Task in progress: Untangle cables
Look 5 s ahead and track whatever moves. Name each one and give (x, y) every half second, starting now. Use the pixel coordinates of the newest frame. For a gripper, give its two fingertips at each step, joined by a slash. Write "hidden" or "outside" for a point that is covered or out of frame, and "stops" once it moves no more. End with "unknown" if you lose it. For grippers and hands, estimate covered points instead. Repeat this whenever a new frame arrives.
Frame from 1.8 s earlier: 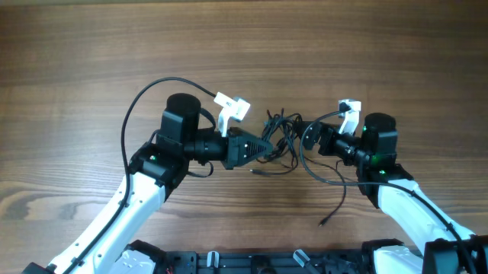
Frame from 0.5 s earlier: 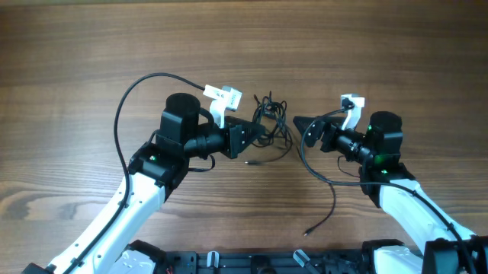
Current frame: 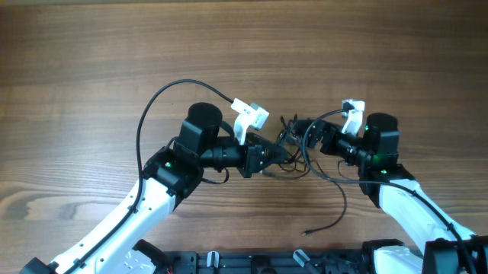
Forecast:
long thin black cable: (305, 164) (300, 160) (295, 152) (289, 145) (285, 142) (283, 145) (282, 149) (288, 155) (291, 159) stops
thin black USB cable: (290, 148) (284, 139) (278, 132) (271, 126) (266, 122) (265, 124) (263, 126) (273, 135) (280, 141) (279, 143) (283, 148)
short black USB cable: (285, 148) (281, 142) (274, 135) (268, 128) (263, 123) (259, 124) (256, 124) (268, 138) (276, 149) (274, 152) (275, 154)
robot's left gripper: (285, 152)/(286, 152) (275, 137)/(275, 137) (286, 147)/(286, 147) (258, 121)/(258, 121) (268, 124)/(268, 124) (271, 128)/(271, 128) (256, 115)/(257, 116) (277, 134)/(277, 134) (291, 151)/(291, 151) (293, 151)/(293, 151) (301, 155)/(301, 155)
robot's right gripper: (300, 123)/(321, 129) (308, 122)/(329, 138) (307, 114)/(327, 125) (298, 115)/(319, 116) (287, 134)/(302, 119) (292, 130)/(292, 129) (289, 134)/(289, 133) (289, 135)/(289, 135) (290, 132)/(290, 132) (290, 131)/(290, 131) (283, 132)/(285, 128)

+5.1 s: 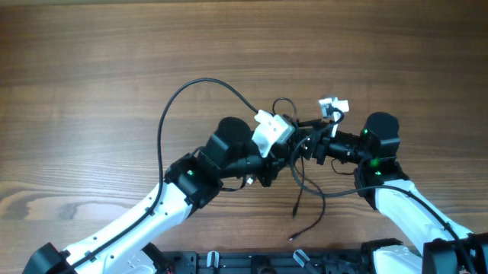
long thin black cable: (294, 161) (290, 160) (297, 171) (296, 170) (294, 169) (295, 171) (295, 171) (295, 173) (293, 175) (292, 174) (293, 170)
thin black USB cable: (284, 149) (276, 137) (288, 150) (285, 148) (281, 145) (284, 149) (284, 150) (283, 154) (279, 160) (280, 158) (290, 146)
robot's left gripper: (299, 153)/(299, 153) (279, 143)/(279, 143) (290, 161)/(290, 161) (281, 154)/(281, 154) (282, 149)/(282, 149) (287, 158)/(287, 159) (284, 154)/(284, 154) (286, 158)/(286, 158) (290, 158)/(290, 158) (289, 164)/(290, 164) (293, 179)/(294, 179)
robot's right gripper: (282, 133)/(288, 126) (303, 127)/(308, 118) (303, 137)/(302, 125) (308, 138)/(307, 122) (292, 136)/(292, 127) (293, 134)/(292, 125) (302, 136)/(300, 128) (288, 139)/(287, 133) (280, 138)/(280, 137) (279, 128)/(279, 126) (334, 91)/(335, 91)

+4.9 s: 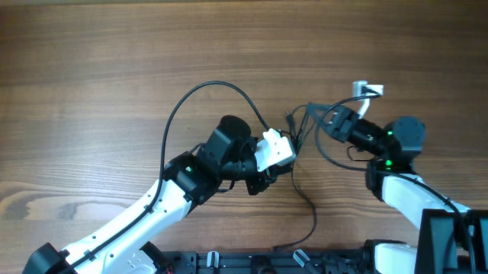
long thin black cable: (294, 169) (290, 172) (285, 175) (284, 179) (284, 184) (278, 190) (281, 160) (285, 148) (289, 136) (294, 125) (282, 114)
thin black USB cable: (291, 145) (286, 151) (280, 157) (279, 163) (281, 169) (274, 178) (284, 152) (287, 142) (290, 131) (294, 120) (280, 113)
short black USB cable: (282, 157) (278, 161) (274, 166) (272, 170) (272, 174) (269, 179) (273, 166) (272, 154) (271, 142) (271, 129) (266, 121)
robot's left gripper: (292, 169)/(292, 169) (297, 189)/(297, 189) (273, 160)/(273, 161) (276, 173)/(276, 173) (277, 169)/(277, 169) (278, 171)/(278, 171) (278, 171)/(278, 171) (278, 171)/(278, 171) (272, 159)/(272, 159) (268, 122)/(268, 122) (266, 87)/(266, 87)
robot's right gripper: (308, 105)/(309, 105) (385, 82)/(389, 90) (321, 115)/(331, 104) (297, 137)/(302, 113) (294, 145)/(294, 121) (275, 155)/(274, 132) (301, 108)/(316, 108) (353, 88)/(368, 101) (391, 91)/(401, 110) (392, 87)/(400, 100) (329, 90)/(344, 95)

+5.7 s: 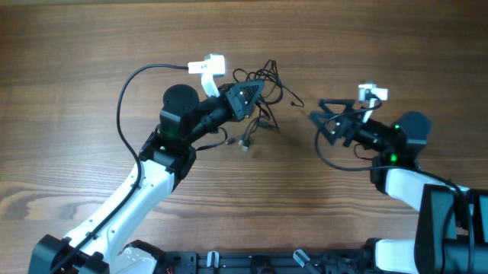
long thin black cable: (265, 99) (270, 116) (273, 121) (272, 119) (271, 118) (270, 117) (257, 112) (228, 94) (232, 101) (266, 107) (268, 108)
thin black USB cable: (261, 104) (266, 119) (270, 124) (270, 123) (269, 122) (268, 122) (258, 119) (235, 113) (240, 122) (267, 115) (268, 112)
short black USB cable: (258, 109) (266, 124) (265, 131) (263, 131) (262, 130) (260, 129) (247, 124) (216, 114) (223, 126) (256, 128) (262, 123)
robot's left gripper: (262, 83)/(262, 83) (272, 99)/(272, 99) (273, 112)/(273, 112) (272, 116)/(272, 116) (268, 111)/(268, 111) (272, 115)/(272, 115) (233, 89)/(233, 89) (211, 89)/(211, 89) (211, 94)/(211, 94) (260, 100)/(260, 100) (272, 104)/(272, 104)
robot's right gripper: (310, 115)/(318, 102) (304, 103)/(304, 103) (296, 116)/(296, 116) (318, 108)/(327, 103) (300, 123)/(300, 119) (277, 118)/(281, 118) (286, 118)/(287, 118) (290, 118)/(290, 118) (295, 113)/(295, 112) (297, 103)/(297, 103) (291, 105)/(303, 98)

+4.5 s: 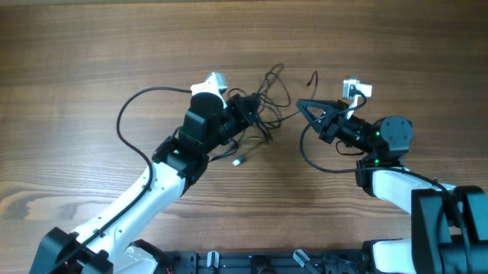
long thin black cable: (265, 107) (269, 109) (259, 94) (261, 92) (261, 85) (265, 89) (281, 122) (286, 135) (292, 138) (280, 137) (286, 131)
thin black USB cable: (267, 114) (268, 113) (261, 100) (263, 98) (262, 92) (266, 96) (277, 127) (280, 139) (286, 145) (261, 146) (250, 138)
short black USB cable: (255, 128) (262, 124) (258, 111) (258, 109) (256, 101) (261, 100) (272, 129) (274, 139) (280, 145) (255, 145) (242, 140)
robot's left gripper: (259, 100)/(259, 100) (273, 105)/(273, 105) (245, 83)/(245, 82) (241, 80)/(241, 80) (263, 70)/(263, 70) (262, 76)/(262, 76) (277, 120)/(277, 120) (277, 127)/(277, 127) (287, 134)/(287, 134) (261, 138)/(261, 138) (246, 104)/(246, 105)
robot's right gripper: (298, 102)/(298, 102) (288, 107)/(299, 100) (303, 113)/(313, 113) (276, 144)/(278, 133) (266, 143)/(272, 129) (320, 113)/(324, 110) (330, 100)/(337, 99) (331, 106)/(340, 104) (309, 101)/(325, 102) (388, 93)/(403, 115) (379, 90)/(394, 105)

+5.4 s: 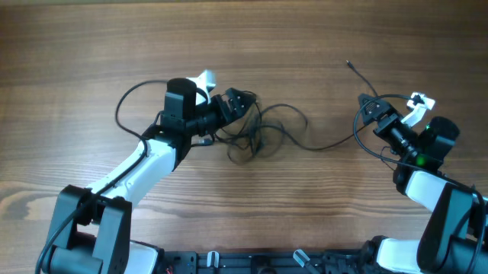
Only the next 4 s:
long thin black cable: (297, 127) (296, 126) (296, 126) (296, 126) (297, 126) (300, 126) (302, 126) (305, 127) (308, 128)
thin black USB cable: (249, 131) (253, 124) (253, 124) (253, 124) (255, 121) (279, 112) (332, 101) (400, 97) (471, 95)
short black USB cable: (238, 135) (240, 132) (240, 132) (240, 132) (238, 130) (234, 126) stops
robot's left gripper: (231, 112)/(253, 99) (192, 100)/(217, 82) (180, 114)/(207, 95) (216, 135)/(243, 117) (266, 150)/(277, 120) (230, 131)/(230, 131) (214, 126)/(215, 124) (211, 127)/(211, 125) (210, 128)/(211, 123)
robot's right gripper: (361, 96)/(375, 107) (338, 79)/(351, 85) (287, 111)/(310, 108) (278, 109)/(286, 108) (279, 109)/(279, 109) (364, 64)/(364, 65) (450, 55)/(451, 56) outside outside

